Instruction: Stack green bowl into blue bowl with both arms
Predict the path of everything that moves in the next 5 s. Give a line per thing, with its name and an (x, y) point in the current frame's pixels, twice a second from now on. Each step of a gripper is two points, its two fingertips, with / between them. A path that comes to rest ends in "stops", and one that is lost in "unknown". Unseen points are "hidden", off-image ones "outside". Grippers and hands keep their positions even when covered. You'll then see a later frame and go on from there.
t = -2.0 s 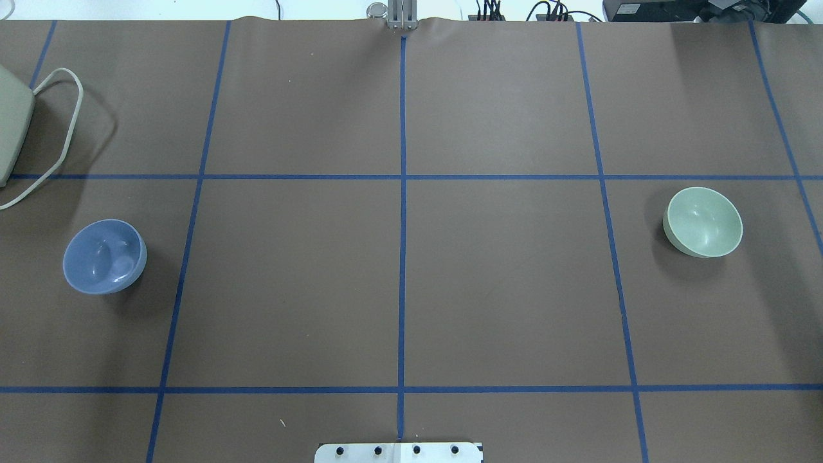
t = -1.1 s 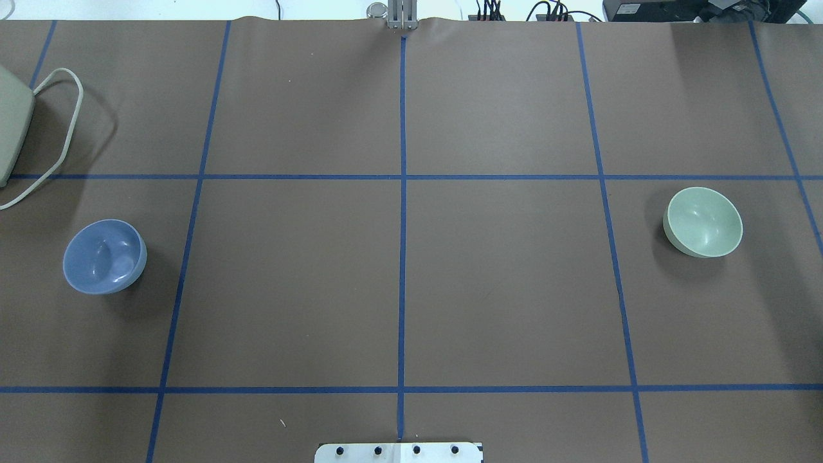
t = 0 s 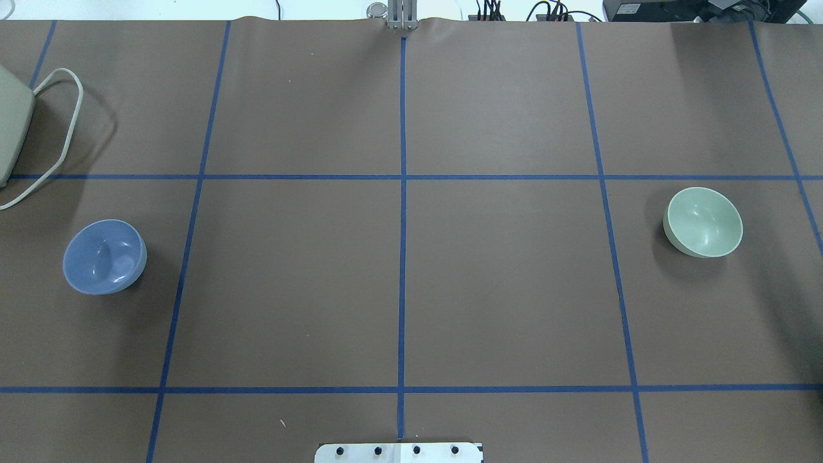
blue bowl: (105, 256) (105, 256) (105, 256) (107, 256) (110, 257) (138, 244) (232, 209) (337, 230) (399, 245) (403, 252) (405, 256)
robot's left gripper: outside outside (12, 210)/(54, 222) (52, 239)/(89, 251) (79, 245)/(87, 247) (100, 234)/(102, 234) (203, 202)/(205, 202) (331, 226)/(333, 226) (365, 242)/(367, 242) (370, 249)/(372, 249) (370, 251)/(376, 251)
robot's right gripper: outside (793, 154)/outside (775, 167)/outside stops

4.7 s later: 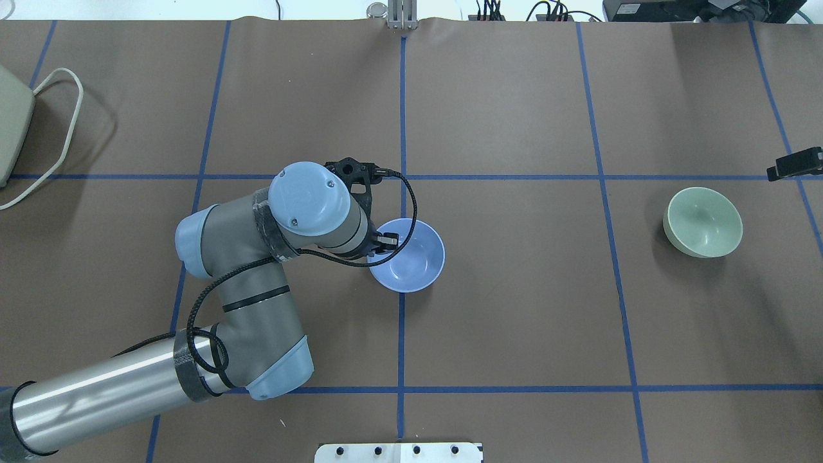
green bowl: (703, 223) (703, 223) (703, 223) (703, 223) (703, 223) (703, 223) (687, 209) (660, 186) (623, 162) (510, 168) (417, 213)
robot's left gripper: (371, 250)/(373, 250) (365, 248)/(383, 249) (281, 205)/(332, 214) (89, 135)/(136, 155) outside outside outside outside outside outside outside
robot's right gripper: (775, 172)/outside (775, 172)/outside (775, 176)/outside (759, 196)/(807, 188) (739, 209)/(779, 202) (731, 211)/(753, 206) (728, 213)/(738, 210) (722, 206)/(724, 205) (658, 159)/(660, 159) (551, 162)/(554, 162) (454, 222)/(456, 223)

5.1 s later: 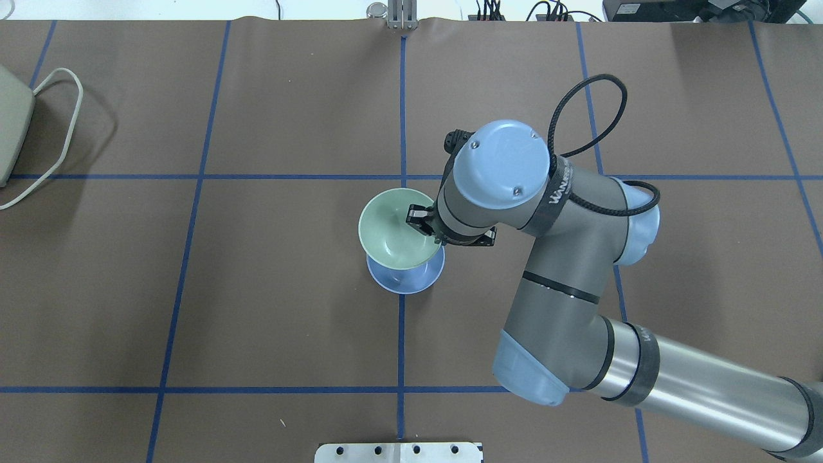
green bowl: (400, 229) (403, 248) stops
robot's right gripper: (442, 237)/(445, 237) (442, 257)/(444, 258) (438, 258)/(440, 258) (441, 259)/(443, 260) (442, 261)/(445, 261) (439, 258)/(447, 260) (438, 214)/(480, 223) (533, 126)/(585, 133) (681, 102)/(735, 102) outside outside

